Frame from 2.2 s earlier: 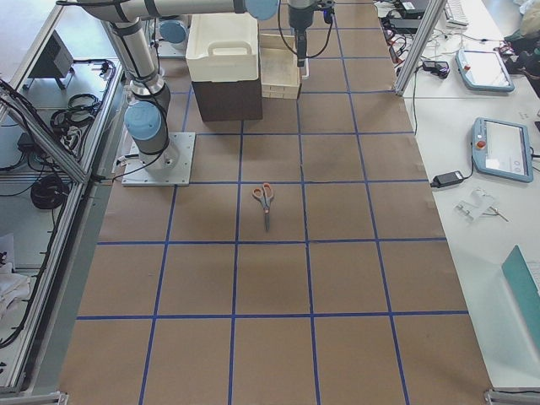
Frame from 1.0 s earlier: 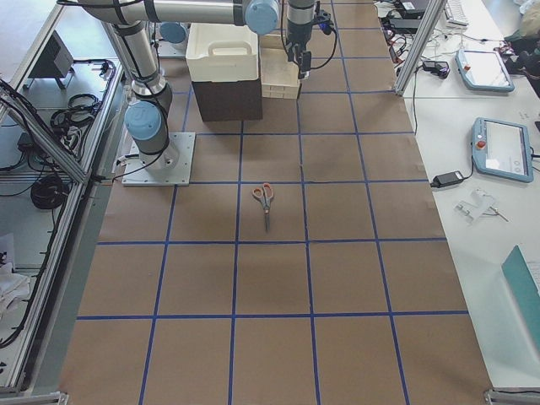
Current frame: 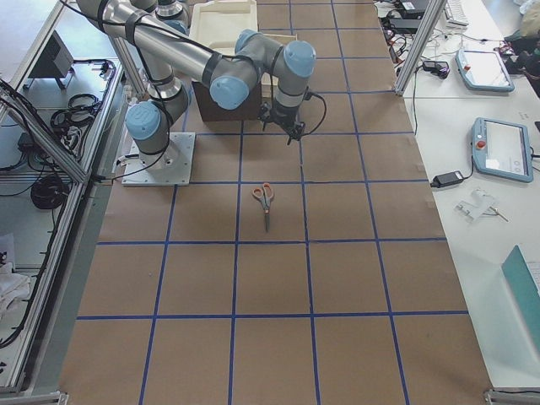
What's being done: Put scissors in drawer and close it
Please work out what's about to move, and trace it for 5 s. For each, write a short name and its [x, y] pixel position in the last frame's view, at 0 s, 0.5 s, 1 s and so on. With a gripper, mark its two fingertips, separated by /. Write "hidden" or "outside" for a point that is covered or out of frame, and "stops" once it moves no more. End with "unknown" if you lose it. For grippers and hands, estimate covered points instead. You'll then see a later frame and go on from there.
orange-handled scissors: [265, 202] [265, 202] [265, 202] [265, 202] [265, 202] [265, 203] [267, 203] [268, 204] [274, 194] [288, 166] [302, 138]
robot's right gripper: [266, 129]/[288, 142] [251, 178]/[276, 182] [254, 199]/[278, 198] [256, 203]/[279, 200] [257, 205]/[278, 202] [258, 207]/[274, 205] [261, 207]/[271, 206] [263, 207]/[271, 206] [270, 208]/[278, 207] [284, 193]/[292, 192] [301, 151]/[310, 151]

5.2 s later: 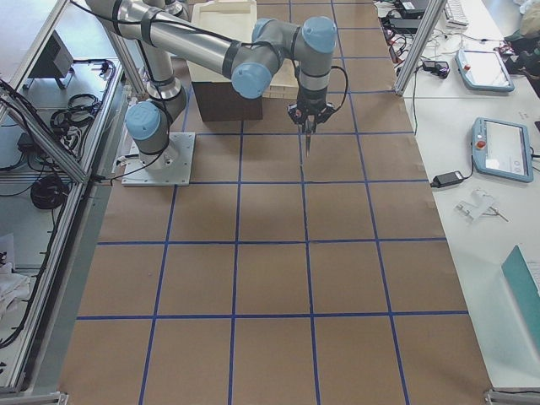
orange-handled scissors: [307, 128] [302, 84] [294, 63] [285, 55] [279, 52] [278, 56] [278, 59] stops
robot's right gripper: [304, 131]/[313, 131] [300, 85]/[309, 85] [289, 61]/[297, 61] [277, 54]/[284, 54] [275, 54]/[282, 54] [275, 57]/[282, 57] [275, 59]/[282, 59] [275, 60]/[281, 61] [274, 60]/[281, 61] [268, 55]/[288, 57] [272, 44]/[293, 47]

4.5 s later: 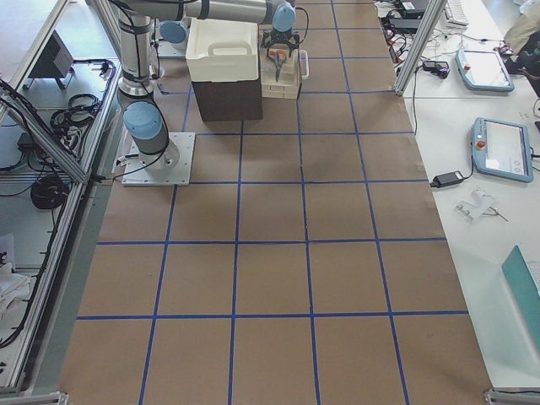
robot's left gripper: outside outside outside outside/[299, 3] [308, 12]/[312, 23] [310, 35]/[316, 46] [309, 49]/[316, 60] [304, 54]/[310, 66] [302, 55]/[308, 67] [299, 53]/[306, 65] [295, 52]/[302, 64]
robot's right gripper: [268, 55]/[288, 57] [272, 45]/[293, 47] [277, 39]/[298, 44] [284, 39]/[304, 47] [286, 36]/[299, 49] [280, 32]/[286, 48] [277, 31]/[279, 48] [277, 32]/[278, 49] [283, 37]/[284, 54] [289, 40]/[289, 57] [298, 40]/[299, 57]

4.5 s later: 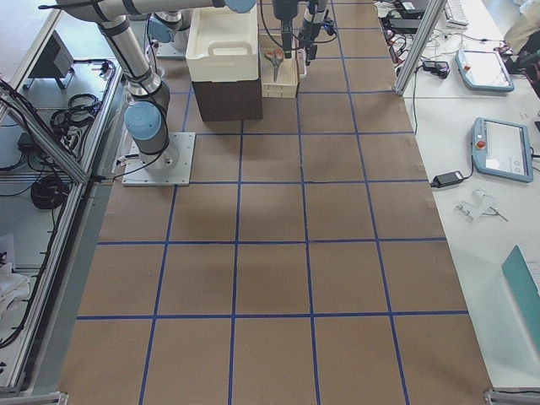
wooden drawer with white handle: [278, 65] [275, 65] [272, 64] [269, 64] [263, 64] [258, 64] [254, 64] [250, 64] [246, 64] stops
robot's left gripper: [299, 53]/[306, 65] [295, 52]/[302, 64] [292, 51]/[298, 64] [288, 49]/[294, 62] [284, 48]/[289, 62] [280, 48]/[285, 62] [276, 44]/[280, 59] [272, 42]/[276, 57] [268, 39]/[272, 55] [266, 38]/[271, 54] [272, 35]/[277, 50]
robot's right gripper: [289, 40]/[289, 57] [298, 40]/[299, 57] stops

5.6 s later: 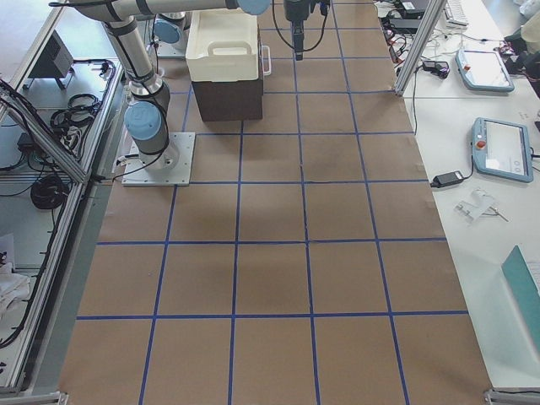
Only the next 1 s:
robot's left gripper: [298, 9]/[303, 21] outside outside

